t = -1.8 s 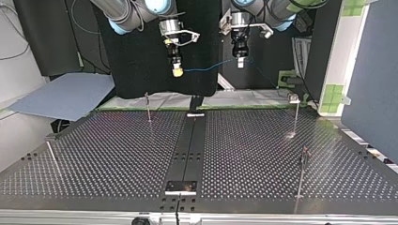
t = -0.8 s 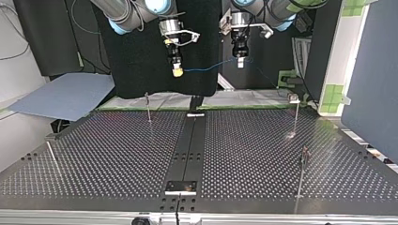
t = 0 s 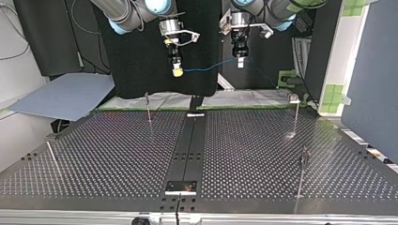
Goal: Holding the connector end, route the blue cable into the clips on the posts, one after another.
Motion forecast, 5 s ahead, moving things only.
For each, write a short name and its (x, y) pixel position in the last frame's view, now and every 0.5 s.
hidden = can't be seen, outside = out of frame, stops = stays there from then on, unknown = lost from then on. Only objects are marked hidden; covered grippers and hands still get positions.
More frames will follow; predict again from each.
blue cable: (233, 60) (233, 60) (233, 60) (232, 60) (232, 59) (232, 56) (232, 56) (233, 55) (235, 58) (238, 70) (241, 82)
robot's left gripper: (239, 65) (239, 65) (239, 65) (239, 65) (238, 61) (238, 60) (238, 60) (238, 60) (239, 62) (248, 71) (254, 88)
robot's right gripper: (178, 71) (178, 71) (178, 71) (178, 71) (178, 71) (178, 71) (181, 67) (181, 63) (185, 69) (185, 85) (181, 98)

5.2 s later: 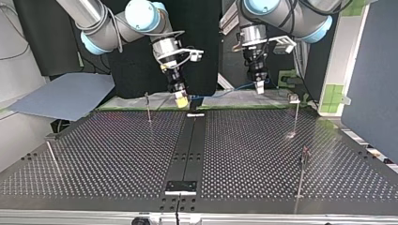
blue cable: (243, 86) (252, 95) (266, 106) (281, 117) (291, 128) (292, 137) (292, 141) (294, 144) stops
robot's left gripper: (260, 90) (274, 99) (287, 107) (305, 122) (323, 134) (326, 148) (326, 149) (329, 159) (333, 161) (325, 156) (328, 155)
robot's right gripper: (183, 101) (192, 110) (205, 118) (217, 128) (224, 134) (224, 140) (223, 140) (227, 140) (226, 142) (224, 144) (224, 144)

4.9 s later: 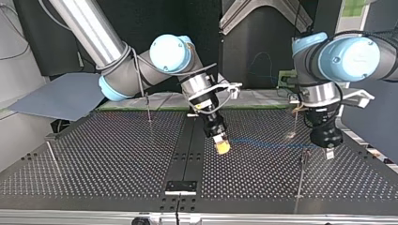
blue cable: (296, 146) (296, 146) (295, 147) (294, 148) (292, 152) (291, 155) (290, 155) (288, 155) (288, 152) stops
robot's left gripper: (329, 155) (325, 158) (329, 162) (329, 168) (327, 173) (329, 178) (328, 169) (317, 158) (316, 141) (321, 139) (316, 140)
robot's right gripper: (224, 144) (224, 144) (221, 148) (222, 150) (214, 158) (210, 160) stops

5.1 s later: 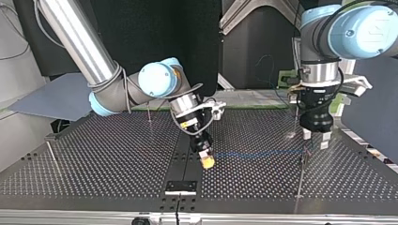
robot's left gripper: (314, 140) (310, 139) (307, 138) (290, 138) (281, 146) (271, 156) (272, 159) (272, 159) (272, 160) (272, 159) (259, 151)

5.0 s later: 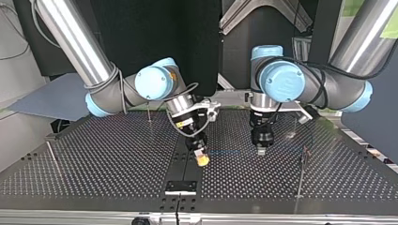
blue cable: (286, 147) (286, 146) (283, 144) (280, 143) (277, 141) (274, 139) (270, 134) (268, 129) (266, 128) (263, 129) (257, 128)
robot's left gripper: (259, 151) (248, 142) (234, 130) (224, 120) (213, 108) (208, 98) (202, 90) (194, 84) (187, 82) (185, 80) (172, 80)
robot's right gripper: (204, 156) (198, 143) (195, 128) (185, 119) (182, 110) (178, 99) (172, 91) (168, 83) (160, 80) (155, 80) (147, 80)

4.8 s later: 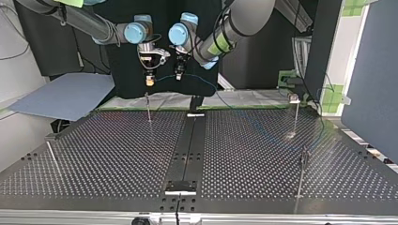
blue cable: (259, 128) (254, 127) (254, 131) (252, 137) (252, 138) (252, 134) (251, 135) (250, 134) (249, 132) (248, 129) (247, 123)
robot's left gripper: (177, 77) (169, 83) (168, 81) (166, 84) (163, 88) (161, 87) (158, 90) (158, 91) (158, 93) (158, 93) (157, 97)
robot's right gripper: (151, 80) (139, 79) (134, 83) (134, 82) (133, 85) (131, 87) (132, 87) (127, 91) (126, 92) stops

